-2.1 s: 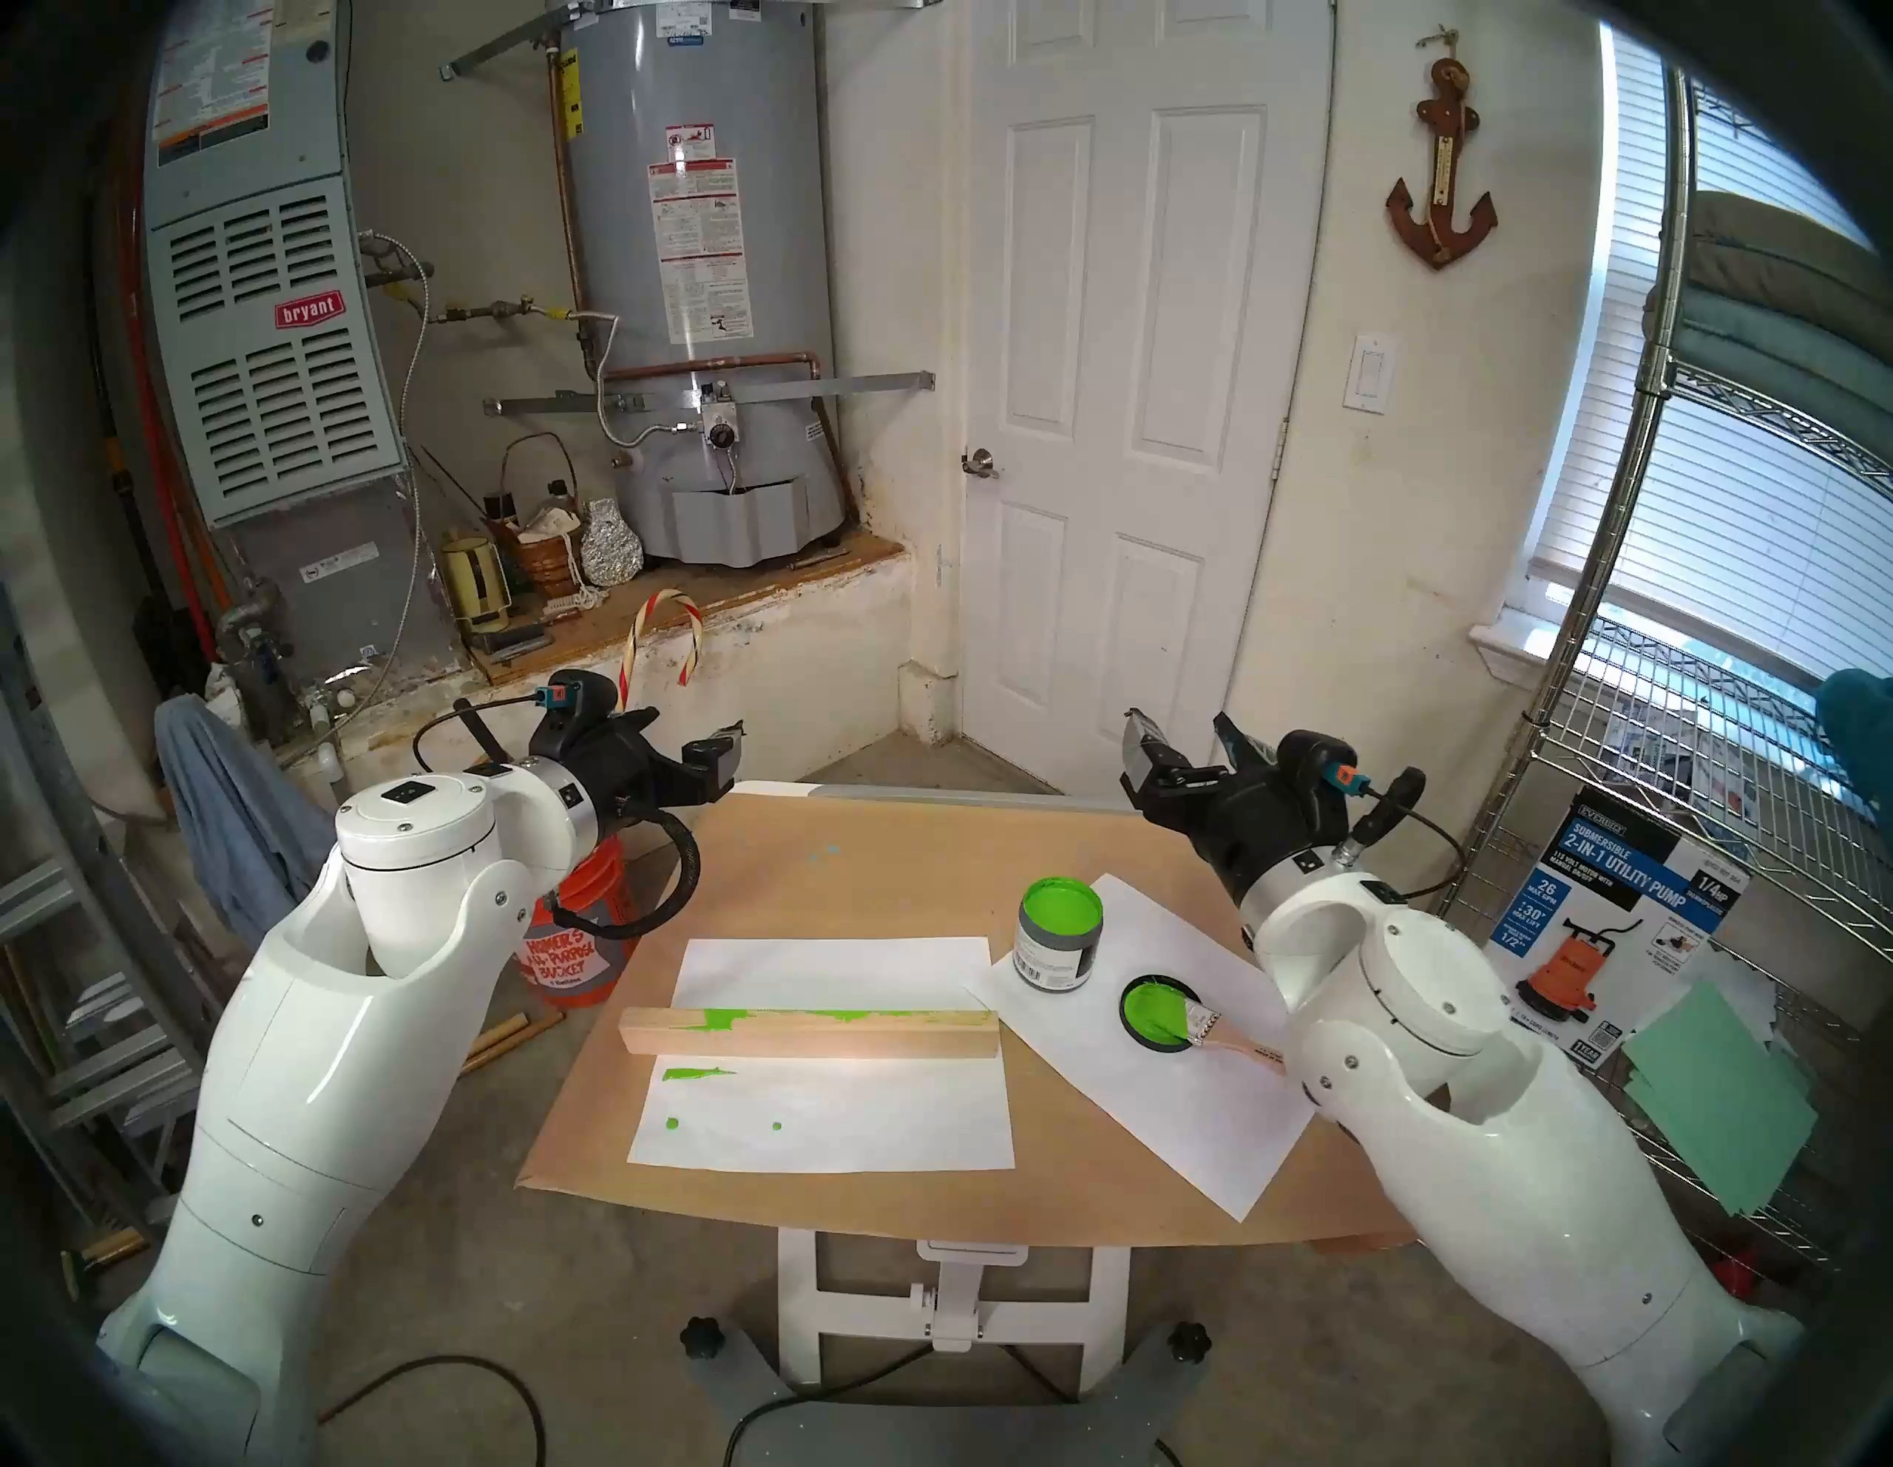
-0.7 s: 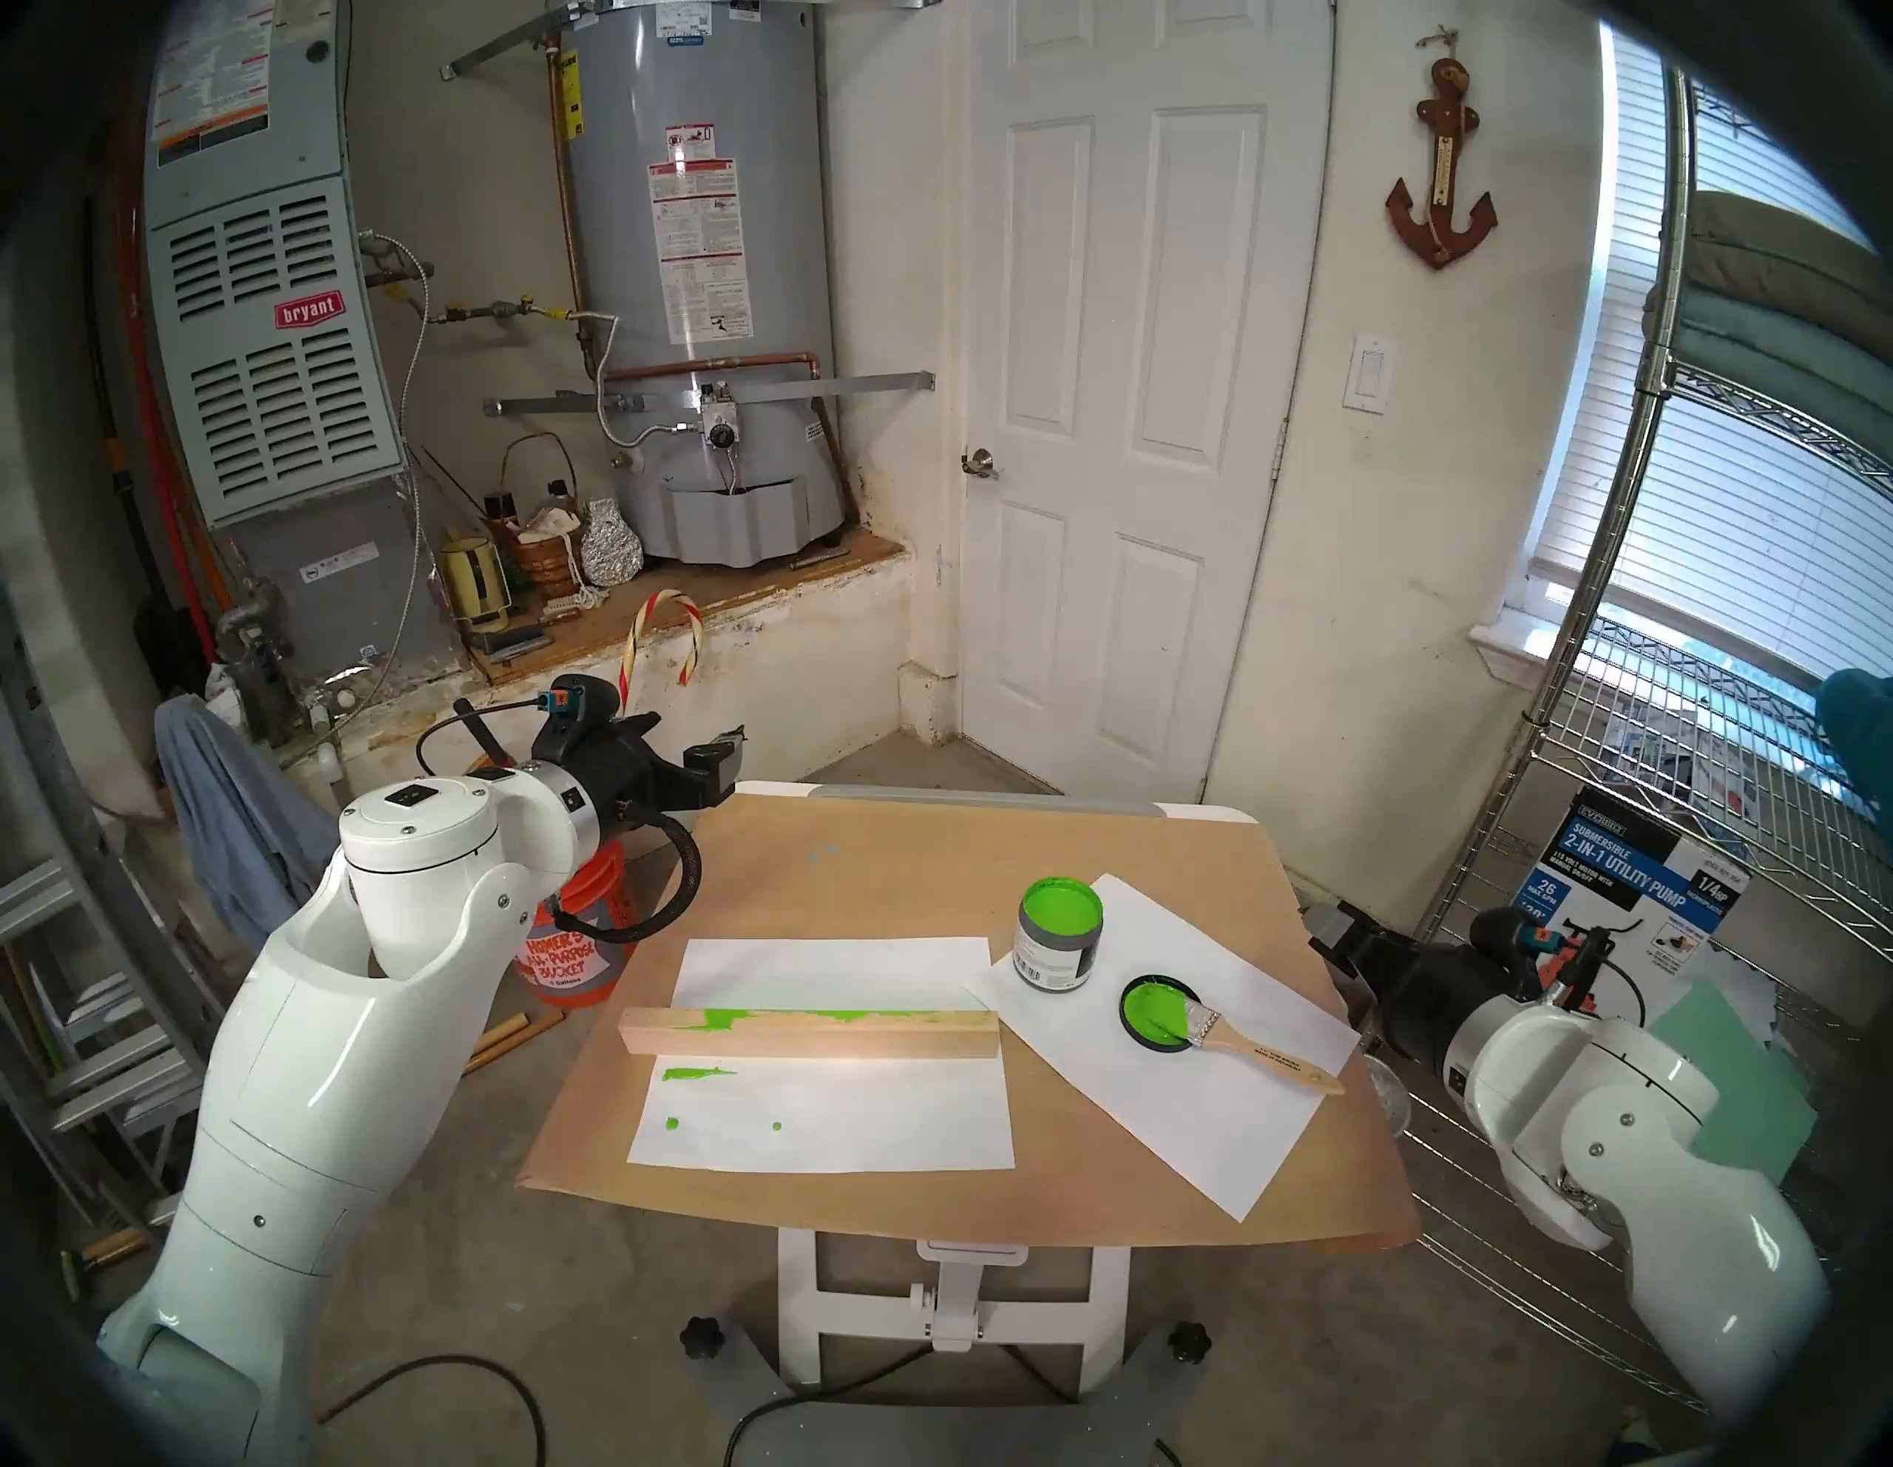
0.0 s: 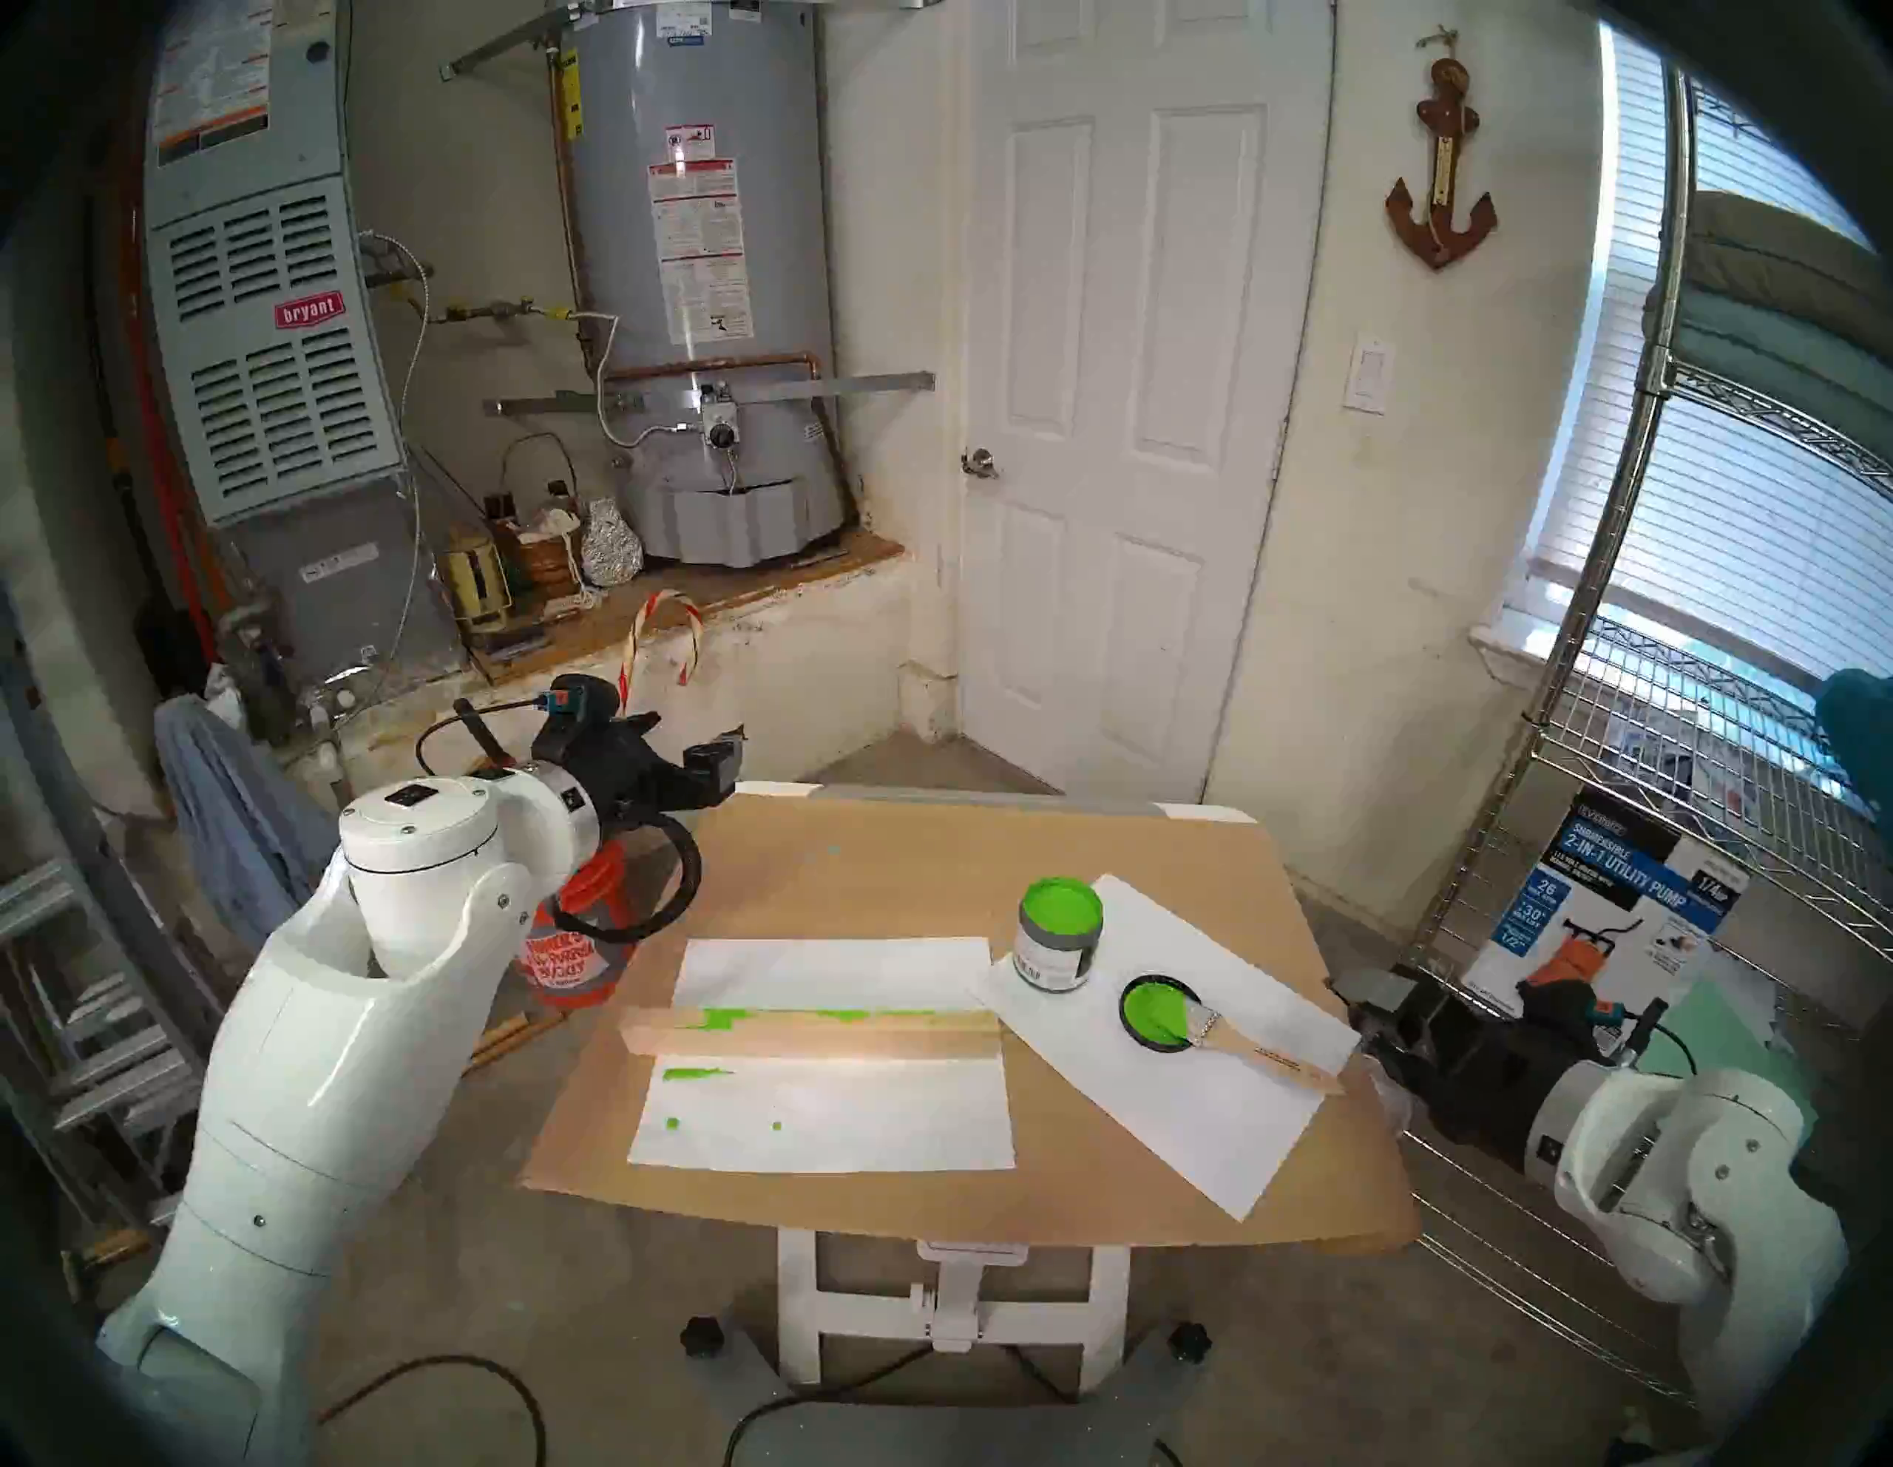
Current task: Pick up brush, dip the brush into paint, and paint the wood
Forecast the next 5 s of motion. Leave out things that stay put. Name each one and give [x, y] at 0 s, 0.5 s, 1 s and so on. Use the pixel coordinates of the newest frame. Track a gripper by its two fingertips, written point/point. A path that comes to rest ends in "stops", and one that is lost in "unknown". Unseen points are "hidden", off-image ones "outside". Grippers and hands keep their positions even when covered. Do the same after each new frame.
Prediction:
robot's right gripper: [1371, 1047]/[1327, 983] [1382, 1094]/[1341, 1032] [1355, 1115]/[1312, 1054] [1326, 1107]/[1282, 1047] [1314, 1091]/[1272, 1031] [1302, 1083]/[1263, 1022] [1290, 1074]/[1253, 1012] [1282, 1066]/[1246, 1004] [1281, 1062]/[1243, 1000] stops

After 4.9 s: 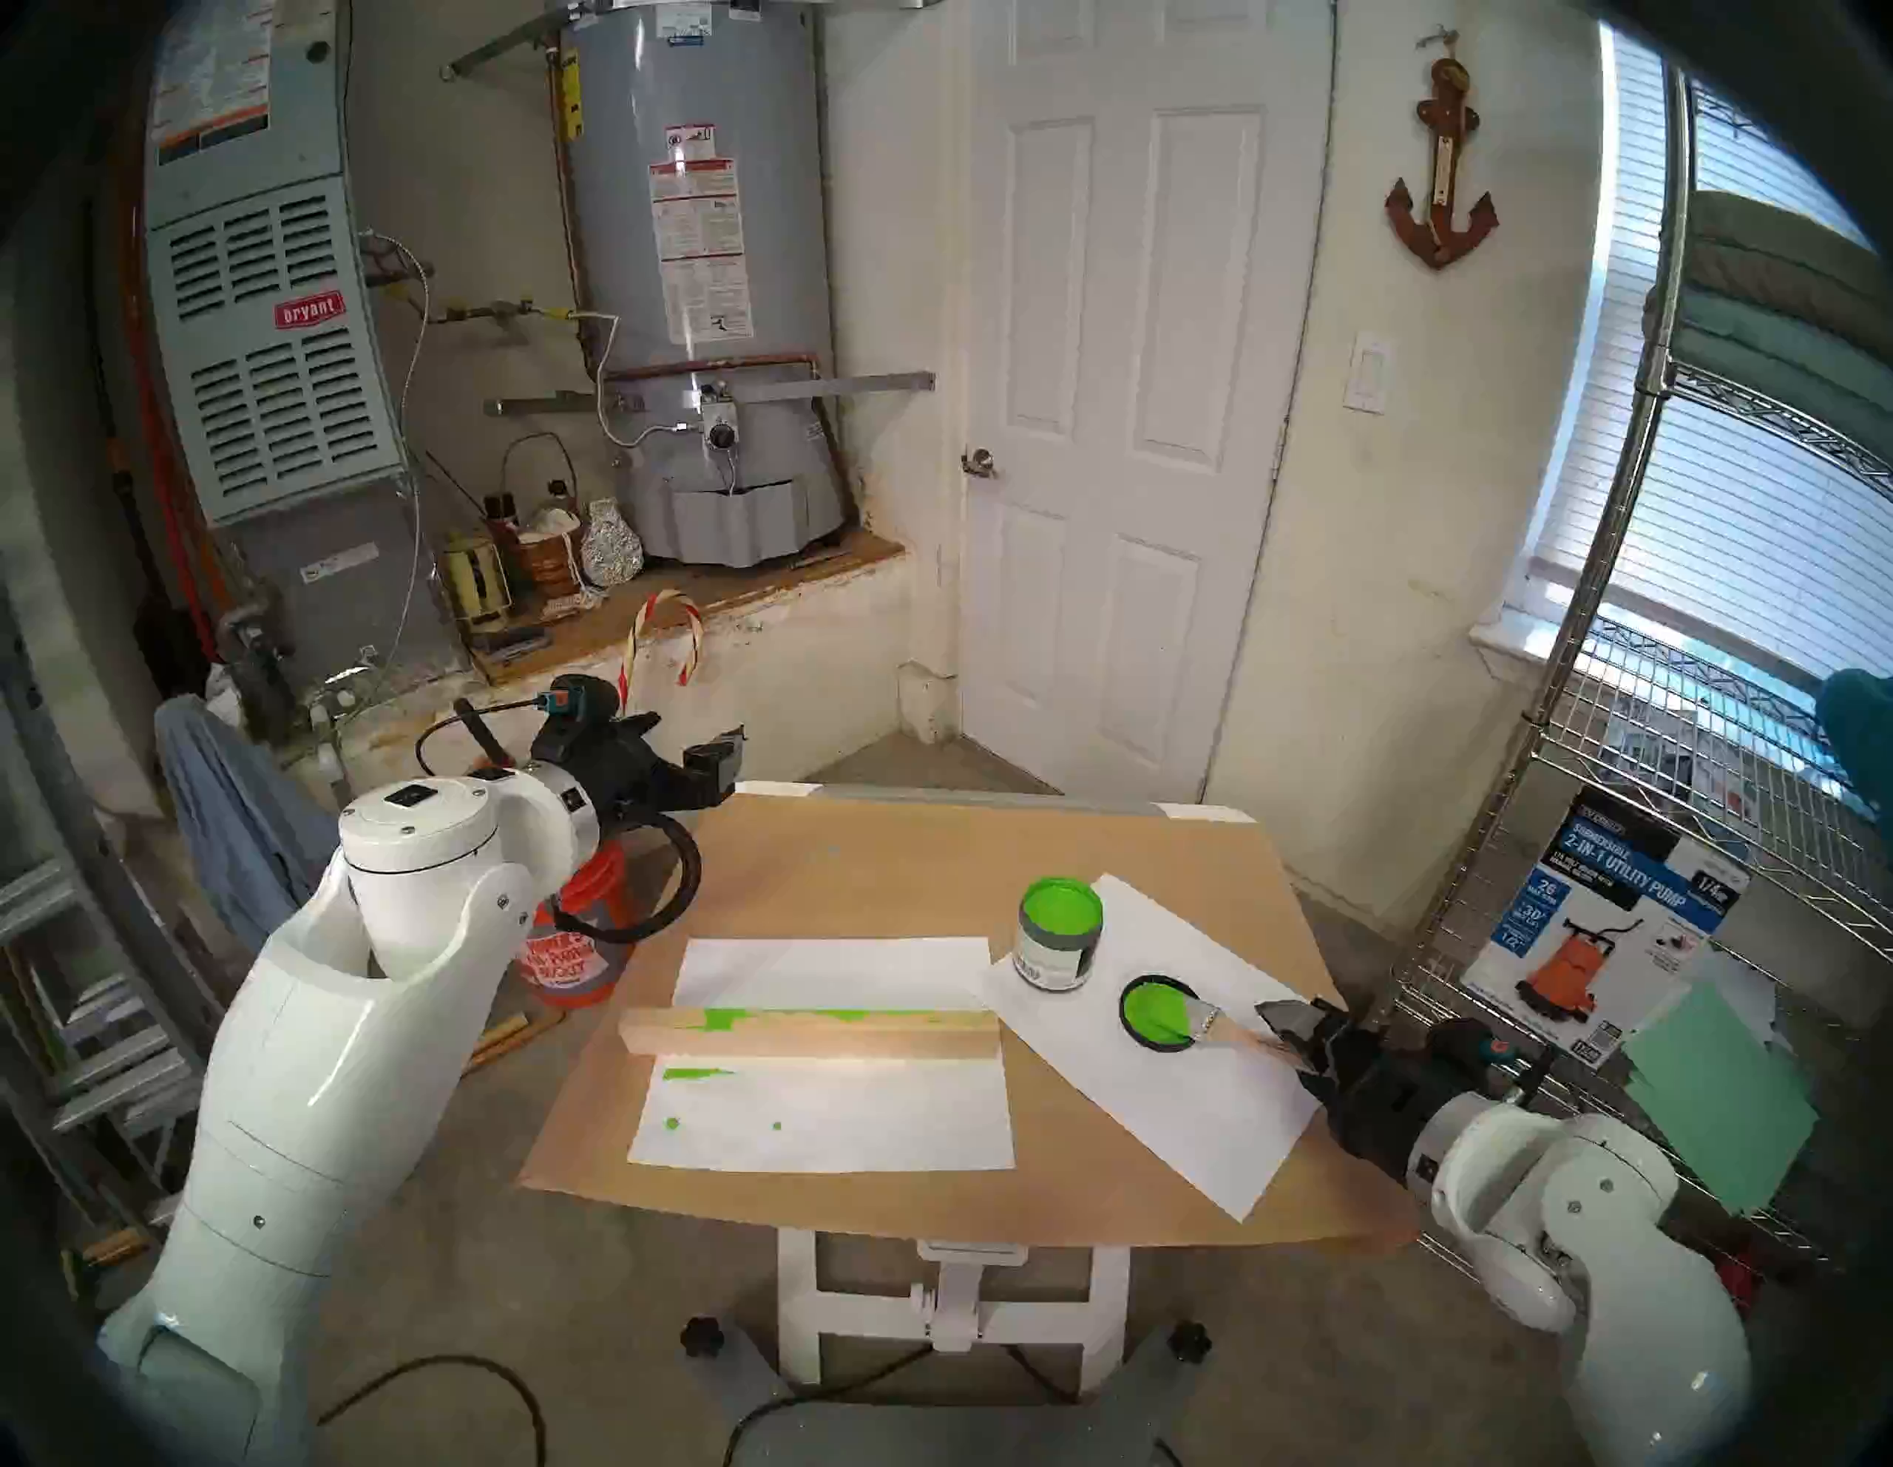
wooden-handled paintbrush: [1233, 1035] [1233, 1029] [1233, 1020] [1245, 1000] [1266, 938] [1239, 901] [1213, 864] [1173, 855] [1133, 846] [1123, 845] [1112, 844]
robot's right gripper: [1288, 1054]/[1256, 1002] [1283, 1042]/[1266, 1014] [1273, 1018]/[1270, 1013] [1291, 995]/[1289, 991] [1326, 923]/[1324, 921] [1334, 842]/[1332, 840] [1262, 846]/[1259, 845] [1212, 832]/[1209, 832] [1172, 828]/[1169, 828] [1132, 830]/[1129, 830] [1135, 823]/[1132, 823]

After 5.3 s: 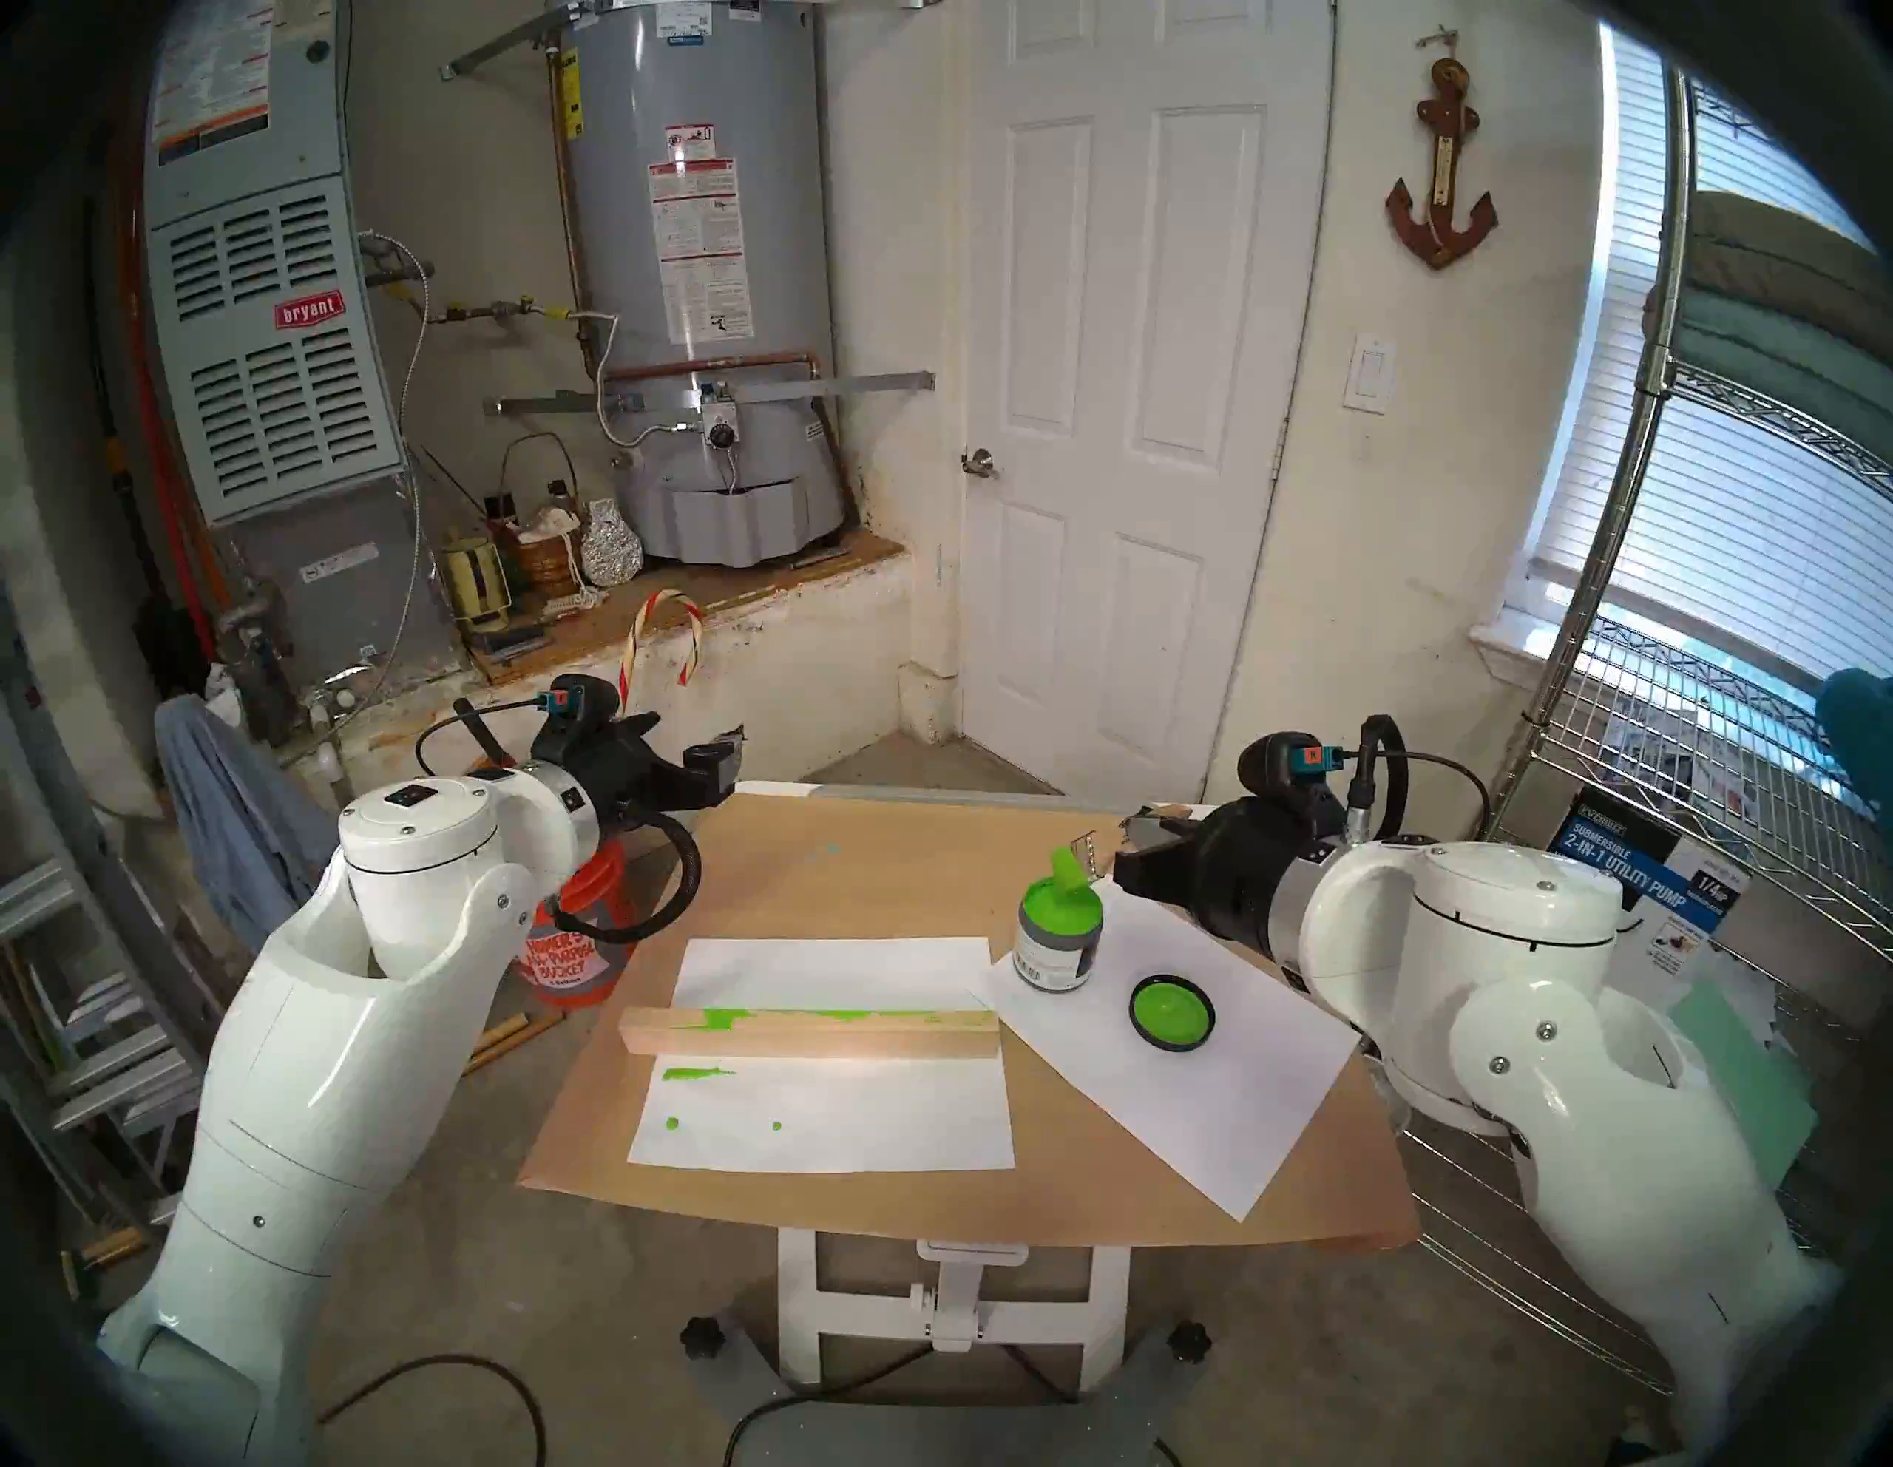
wooden-handled paintbrush: [1106, 843] [1099, 859] [1092, 875] [1085, 890] [1088, 869] stops
robot's right gripper: [1139, 822]/[1136, 822] [1134, 856]/[1130, 856] [1121, 868]/[1118, 868] [1095, 871]/[1092, 872] [1101, 843]/[1097, 843] [1118, 843]/[1115, 844] [1121, 858]/[1118, 858] [1102, 863]/[1099, 863] [1104, 852]/[1101, 853] stops

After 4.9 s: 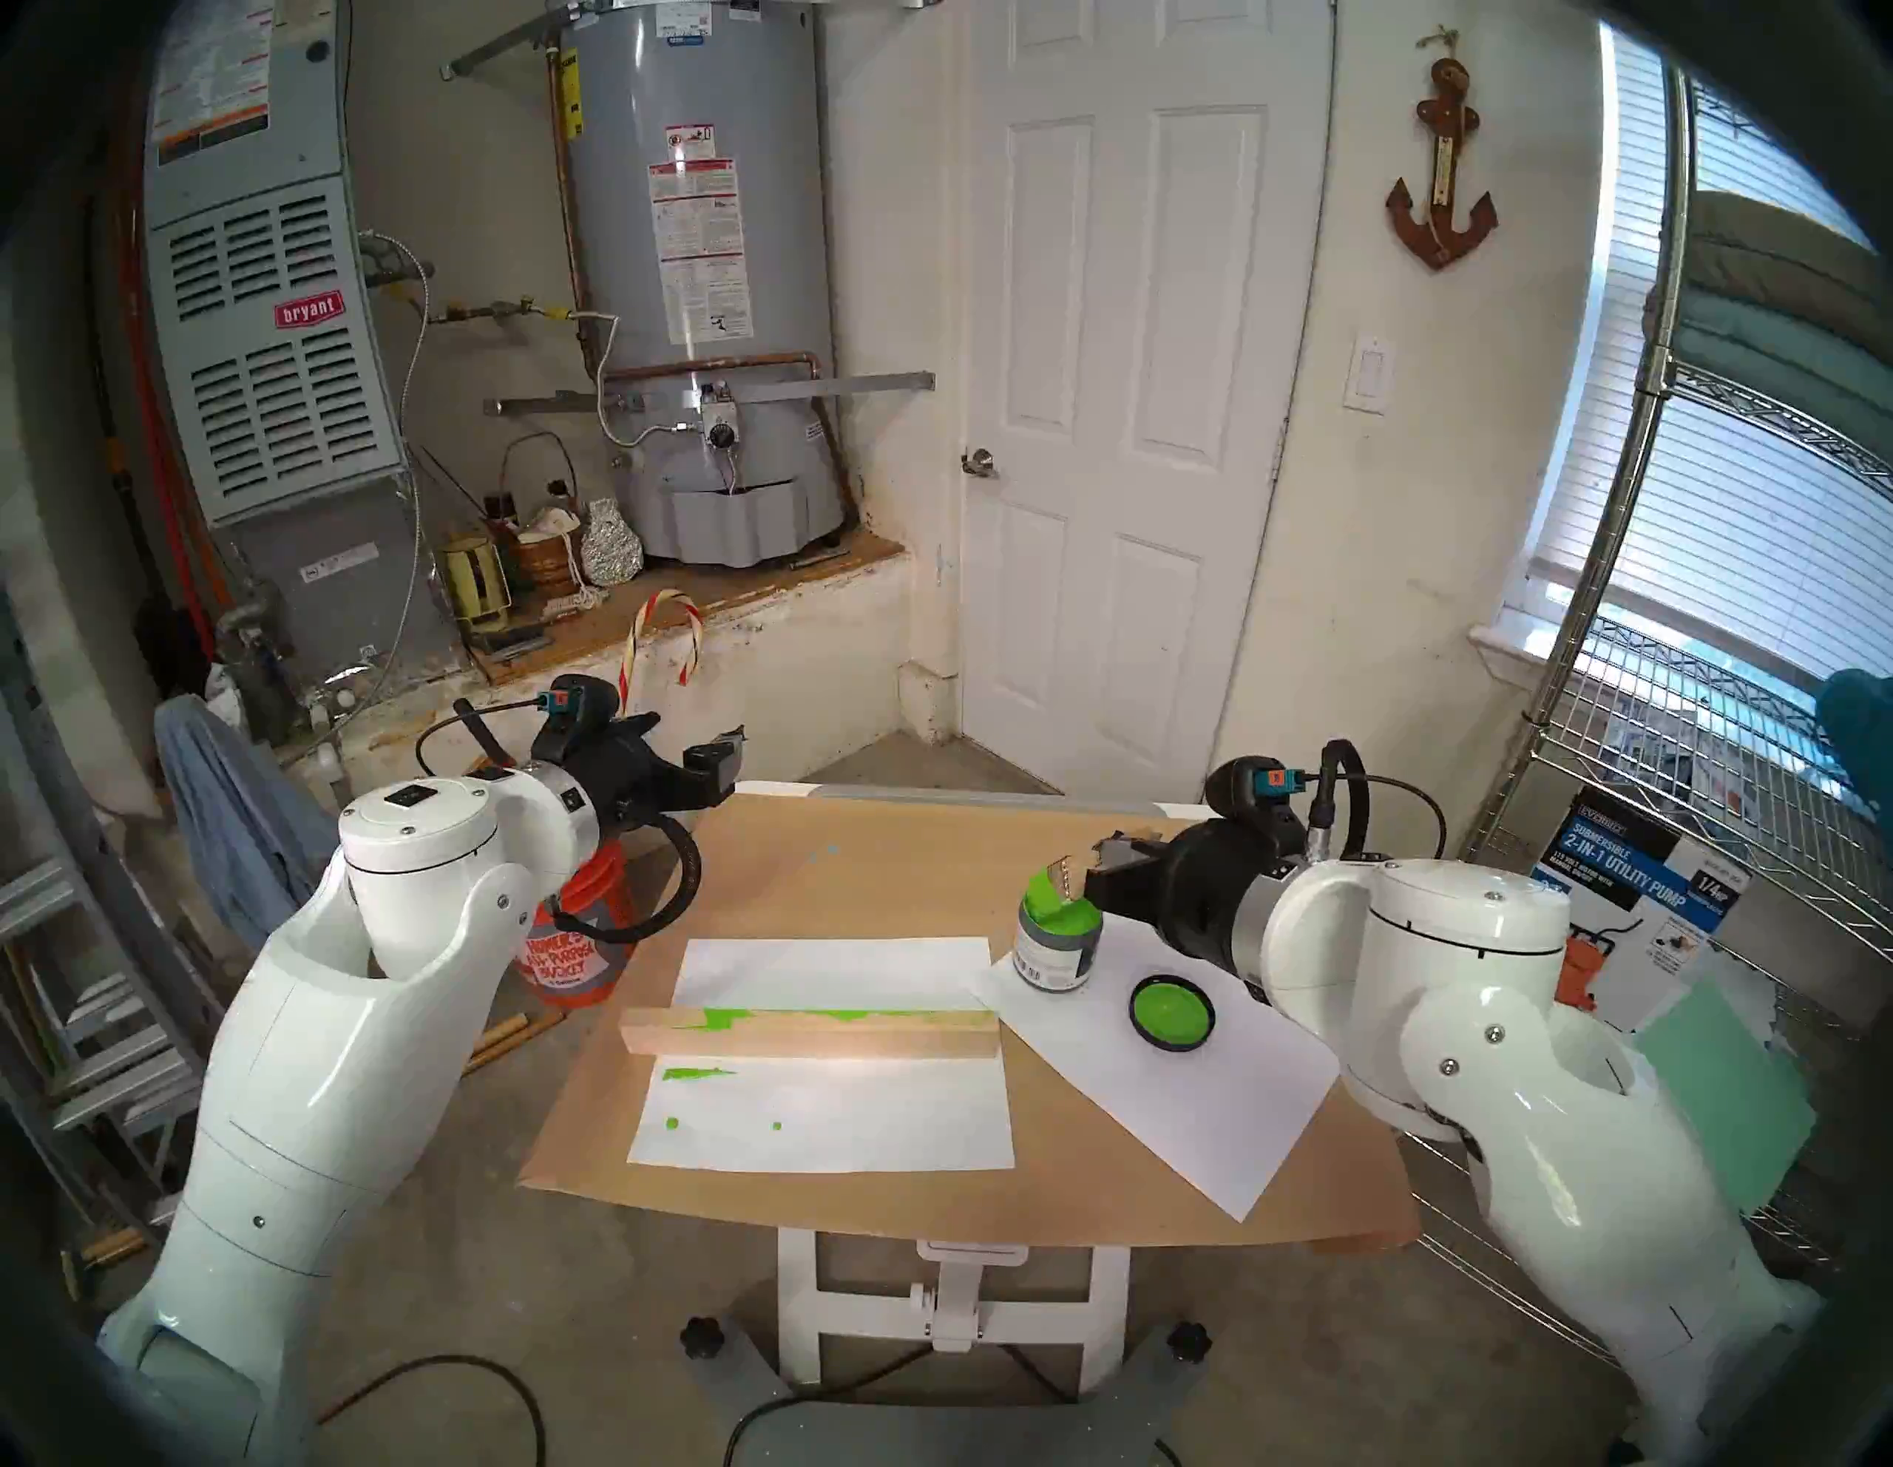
wooden-handled paintbrush: [1097, 867] [1101, 871] [1105, 875] [1119, 873] [1128, 865] [1092, 868] [1029, 881] [946, 917] [896, 943] [844, 953] [795, 967]
robot's right gripper: [1111, 845]/[1108, 845] [1111, 858]/[1108, 858] [1123, 855]/[1119, 855] [1146, 845]/[1143, 845] [1154, 846]/[1151, 845] [1148, 833]/[1145, 832] [1064, 859]/[1061, 858] [990, 895]/[987, 894] [940, 924]/[937, 923] [890, 940]/[887, 938] [839, 942]/[836, 941]

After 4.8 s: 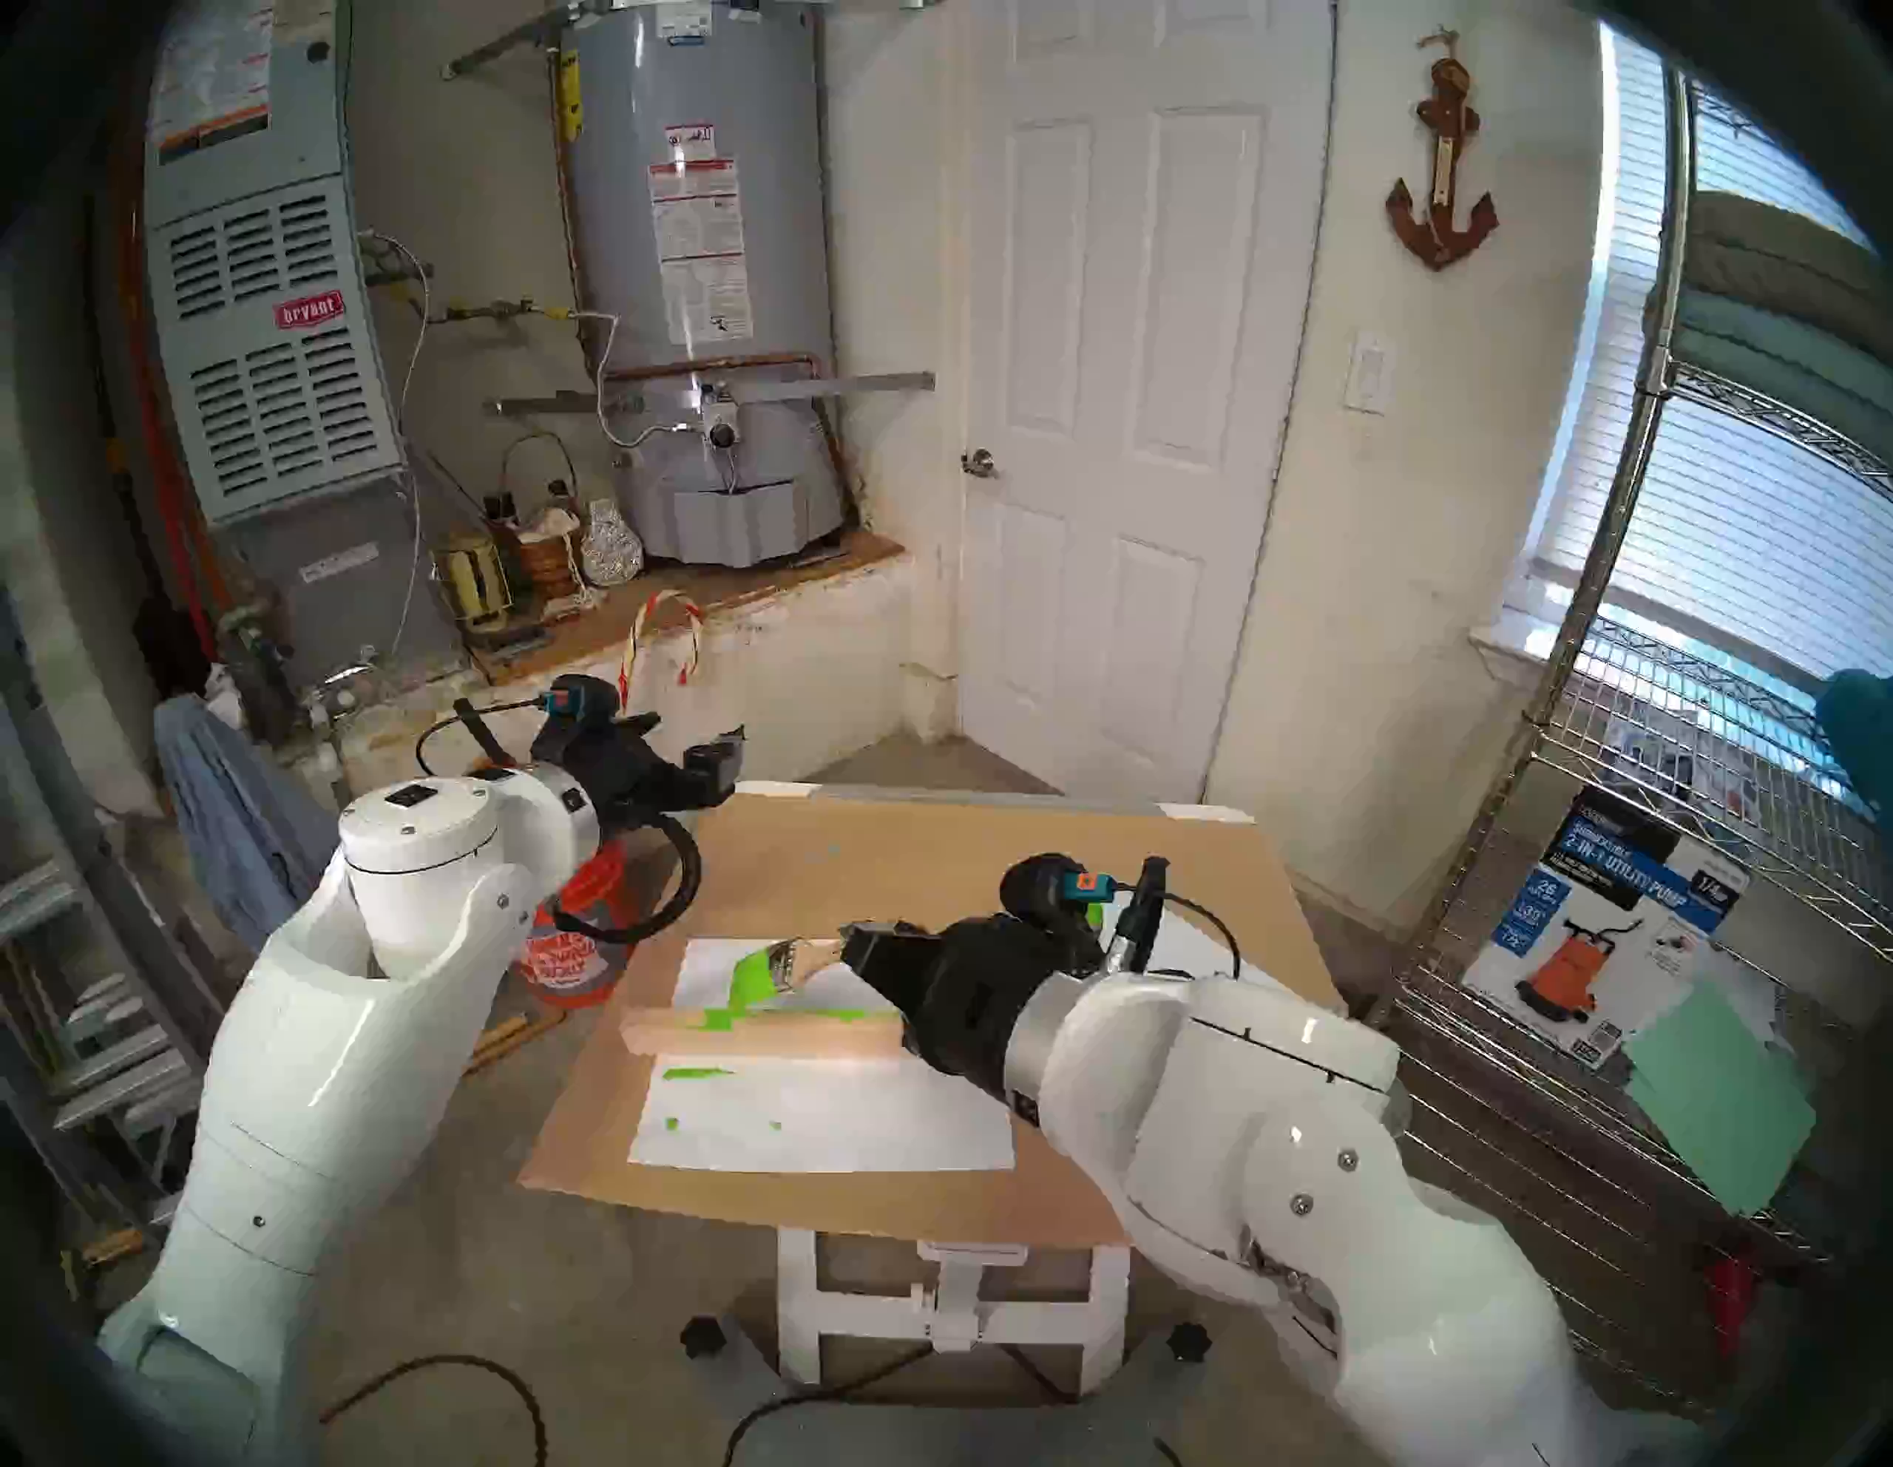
wooden-handled paintbrush: [813, 958] [767, 980] [741, 988] [720, 993] [716, 997] [716, 999] [720, 998] [731, 997] [741, 999] [757, 1001] [780, 1004]
robot's right gripper: [857, 935]/[853, 934] [809, 958]/[806, 957] [773, 964]/[770, 962] [762, 971]/[759, 969] [761, 975]/[758, 973] [759, 978]/[755, 977] [762, 975]/[759, 974] [771, 971]/[768, 970] [780, 971]/[777, 969] [797, 978]/[794, 976] [819, 981]/[816, 979]

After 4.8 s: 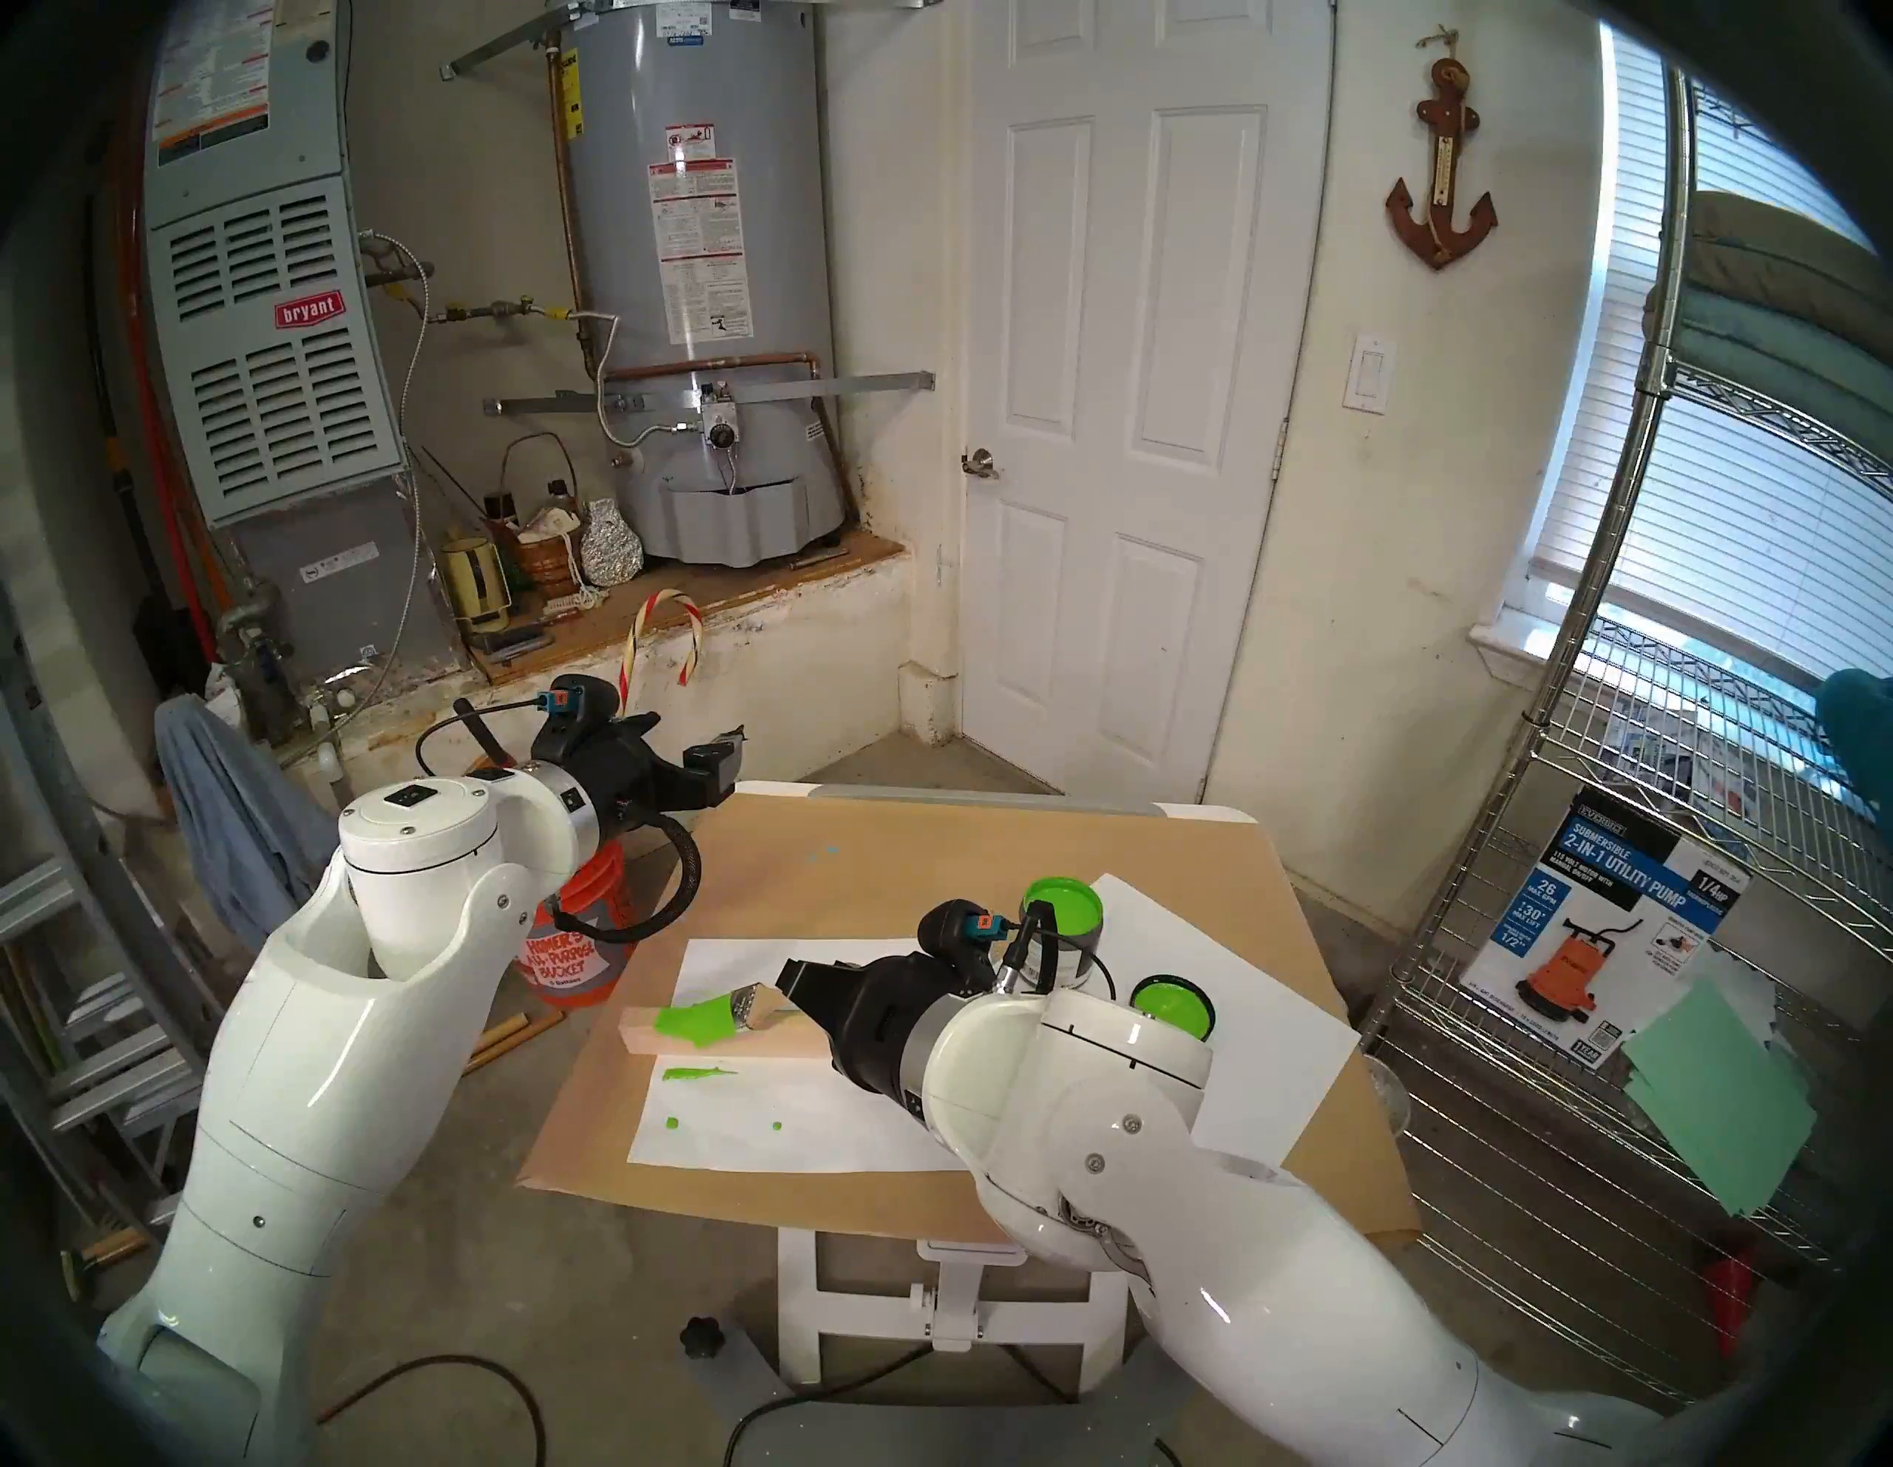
wooden-handled paintbrush: [769, 1003] [796, 1005] [817, 1007] [839, 1007] [863, 1004] [881, 1004] [898, 1006] [922, 1009] [949, 1009] [975, 1009] [1002, 1011]
robot's right gripper: [810, 979]/[807, 978] [837, 983]/[834, 981] [859, 985]/[856, 984] [884, 985]/[881, 984] [904, 981]/[901, 980] [924, 983]/[921, 982] [941, 987]/[939, 985] [968, 987]/[966, 986] [995, 989]/[993, 988] [1024, 991]/[1021, 990] [1049, 993]/[1047, 992]

